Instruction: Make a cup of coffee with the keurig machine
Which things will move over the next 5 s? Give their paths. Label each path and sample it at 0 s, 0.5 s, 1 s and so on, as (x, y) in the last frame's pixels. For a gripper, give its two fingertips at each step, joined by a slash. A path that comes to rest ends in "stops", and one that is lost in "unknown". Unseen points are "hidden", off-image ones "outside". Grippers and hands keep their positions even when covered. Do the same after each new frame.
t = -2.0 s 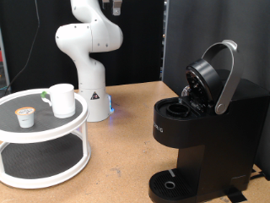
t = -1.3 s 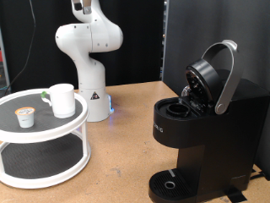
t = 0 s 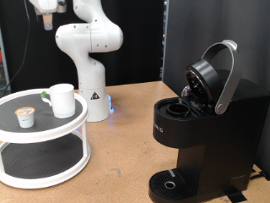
white coffee pod with orange rim: (25, 117) (25, 117) (25, 117) (25, 117) (25, 117) (25, 117) (25, 117) (25, 117) (25, 117) (24, 108) (20, 91)
white robot gripper: (49, 28)/(40, 22) (37, 36)/(33, 29) (26, 43)/(26, 36) (24, 52)/(25, 44) (27, 65)/(28, 55) (28, 96)/(30, 84) (27, 114)/(29, 101) (26, 119)/(28, 107) (25, 119)/(26, 111) (25, 109)/(25, 102) (20, 92)/(21, 86)

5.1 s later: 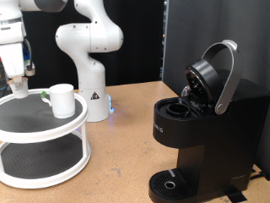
white coffee pod with orange rim: (19, 88) (26, 81) (44, 71) (63, 66) (82, 62) (102, 59) (132, 50) (146, 52) (161, 54) (166, 66) (169, 78)
white robot gripper: (19, 88)/(20, 82) (26, 80)/(27, 76) (42, 67)/(44, 64) (58, 61)/(62, 59) (76, 57)/(81, 55) (96, 55)/(100, 52) (130, 49)/(129, 47) (146, 51)/(143, 48) (162, 54)/(157, 50) (168, 66)/(162, 61) (171, 79)/(165, 73)

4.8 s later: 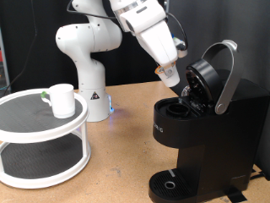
white coffee pod with orange rim: (168, 74) (170, 84) (172, 91) (175, 97) (175, 104) (176, 106) (177, 107) stops
white robot gripper: (170, 75)/(165, 69) (172, 84)/(167, 78) (174, 91)/(169, 85) (177, 97)/(171, 90) (178, 105)/(173, 98) (181, 107)/(174, 98) (184, 109)/(175, 98) (187, 111)/(176, 99) (179, 88)/(168, 77) (173, 69)/(161, 60) (166, 49)/(154, 42)

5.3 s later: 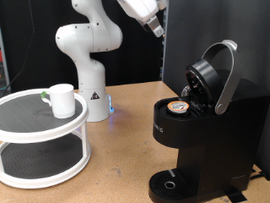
black Keurig lid with silver handle: (213, 78) (213, 78) (213, 78) (213, 78) (213, 78) (213, 78) (212, 77) (207, 79) (196, 85) (192, 91) (189, 99)
white robot gripper: (160, 35)/(148, 30) (181, 33)/(167, 27) (207, 29)/(191, 24) (229, 27)/(212, 23) (239, 31)/(228, 29) (240, 38)/(234, 36) (237, 43)/(233, 41) (222, 42)/(218, 41) (189, 51)/(186, 50) (173, 64)/(171, 63) (160, 86)/(159, 84)

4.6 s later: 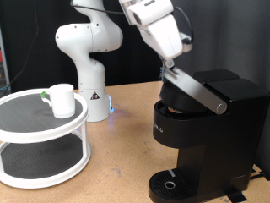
black Keurig lid with silver handle: (191, 93) (189, 100) stops
white robot gripper: (170, 66)/(168, 65) (158, 90)/(157, 89) (155, 103)/(154, 101) (154, 105)/(154, 103) (155, 105)/(154, 103) (141, 105)/(140, 103) (138, 97)/(137, 94) (127, 76)/(126, 74) (122, 67)/(120, 65) (117, 68)/(118, 66) (109, 66)/(111, 64)

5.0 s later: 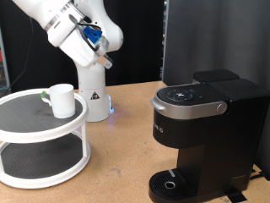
white robot gripper: (109, 66)/(111, 64) (100, 58)/(102, 56) (89, 48)/(91, 47) (76, 41)/(77, 39) (65, 40)/(66, 38) (59, 41)/(60, 39) (51, 44)/(53, 41) (43, 49)/(46, 45) (42, 53)/(45, 48) (41, 58)/(44, 54) (40, 68)/(43, 64)

